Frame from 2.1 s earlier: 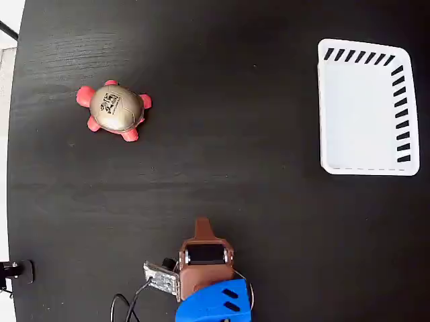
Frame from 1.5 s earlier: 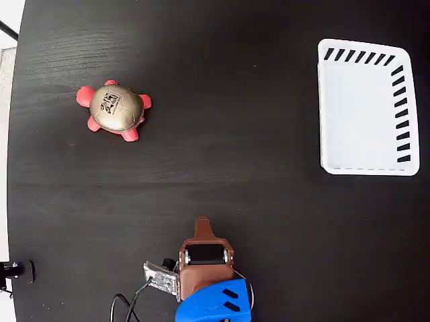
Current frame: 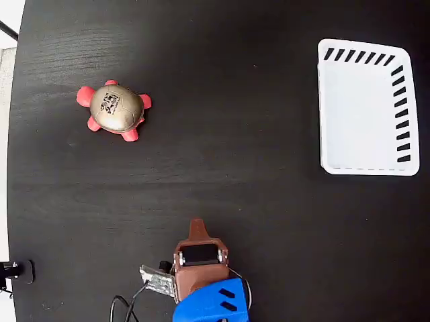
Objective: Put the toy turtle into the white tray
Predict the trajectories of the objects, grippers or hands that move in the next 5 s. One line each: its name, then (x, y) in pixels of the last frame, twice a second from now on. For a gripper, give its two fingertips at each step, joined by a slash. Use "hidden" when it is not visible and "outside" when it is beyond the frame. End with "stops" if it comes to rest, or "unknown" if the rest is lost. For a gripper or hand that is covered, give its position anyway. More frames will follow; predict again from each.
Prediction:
brown gripper on blue arm: (196, 219)/(197, 224) (197, 216)/(197, 221) (179, 188)/(180, 194) (138, 133)/(140, 139) (114, 108)/(116, 115) (104, 106)/(104, 114) (105, 97)/(102, 118) (113, 82)/(100, 126) (119, 77)/(101, 133) (124, 79)/(103, 135) (127, 83)/(107, 136)

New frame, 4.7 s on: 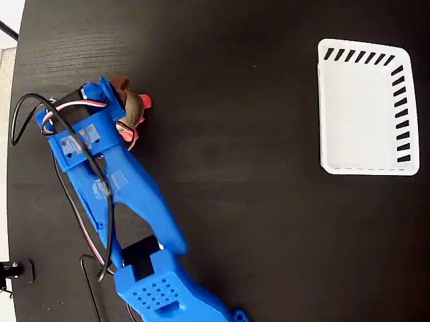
red toy turtle with gold shell: (115, 109) (115, 109) (115, 109) (113, 111) (112, 113) (118, 105) (129, 91) (231, 86) (338, 90) (362, 97) (368, 100)
brown gripper on blue arm: (126, 80)/(105, 135) (128, 85)/(108, 137) (128, 84)/(108, 135) (125, 88)/(108, 135) (122, 92)/(108, 134) (128, 85)/(114, 127) (139, 70)/(124, 114) (248, 66)/(221, 111) (360, 77)/(325, 111) (383, 87)/(348, 115) (387, 91)/(353, 117)

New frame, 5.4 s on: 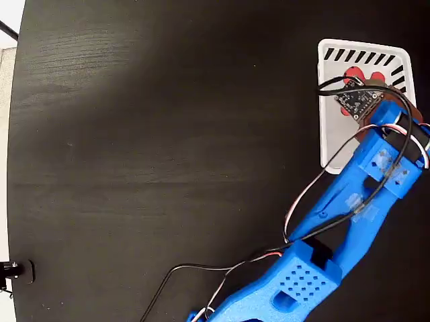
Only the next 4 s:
red toy turtle with gold shell: (369, 101) (367, 101) hidden hidden hidden (359, 99) stops
brown gripper on blue arm: (388, 91)/(354, 117) (400, 87)/(352, 117) (389, 84)/(341, 111) (376, 81)/(330, 104) (296, 75)/(270, 96) (191, 107)/(190, 123) (182, 167)/(183, 175) (192, 195)/(193, 201) (199, 215)/(200, 221)

